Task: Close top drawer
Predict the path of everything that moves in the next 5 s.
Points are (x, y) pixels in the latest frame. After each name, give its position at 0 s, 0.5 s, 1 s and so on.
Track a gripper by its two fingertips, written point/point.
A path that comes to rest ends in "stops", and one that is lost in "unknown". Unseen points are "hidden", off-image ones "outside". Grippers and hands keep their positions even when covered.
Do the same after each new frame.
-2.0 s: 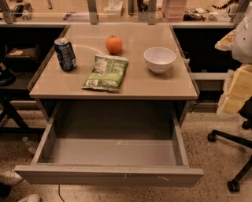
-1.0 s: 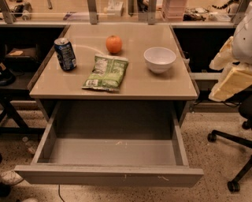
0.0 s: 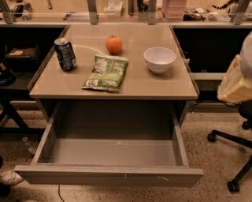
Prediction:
robot gripper with yellow fingers: (219, 92)/(220, 97) (230, 142)/(231, 147) (231, 175)/(232, 181) (223, 182)/(225, 187) (202, 200)/(204, 200) (189, 200)/(191, 200) (185, 200)/(187, 200) (172, 199)/(174, 200) (161, 192)/(163, 194) (150, 184)/(151, 189) (144, 180)/(145, 185)

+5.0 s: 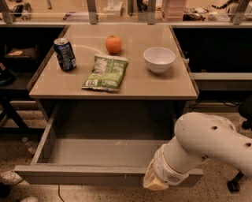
gray top drawer: (111, 141) (111, 141) (111, 141) (112, 132) (113, 123) (113, 123) (113, 123) (113, 123) (113, 123) (113, 121) (113, 120)
robot gripper with yellow fingers: (144, 180)/(145, 185) (144, 180)/(146, 185) (144, 180)/(145, 185) (146, 166)/(150, 194) (148, 153)/(155, 200) (146, 166)/(150, 195) (144, 178)/(145, 187) (141, 171)/(142, 176) (137, 157)/(137, 161) (135, 151)/(136, 155) (136, 150)/(136, 154)

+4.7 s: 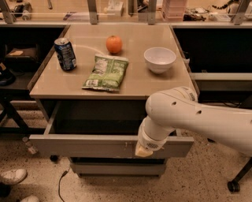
gray top drawer: (113, 120) (113, 120) (113, 115) (114, 108) (114, 106) stops
robot gripper with yellow fingers: (136, 150)/(137, 154) (136, 150)/(136, 154) (137, 142)/(137, 162) (139, 130)/(139, 174) (138, 133)/(138, 171) (136, 144)/(137, 160) (134, 145)/(135, 151) (132, 141)/(133, 144) (132, 135)/(133, 139) (132, 130)/(133, 133) (132, 128)/(133, 131)

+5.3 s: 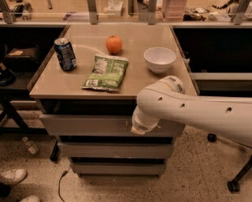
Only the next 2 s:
robot gripper with yellow fingers: (132, 128)/(133, 131) (133, 121)/(132, 142) (135, 115)/(131, 153) (153, 137)/(151, 169) (188, 200)/(185, 200)

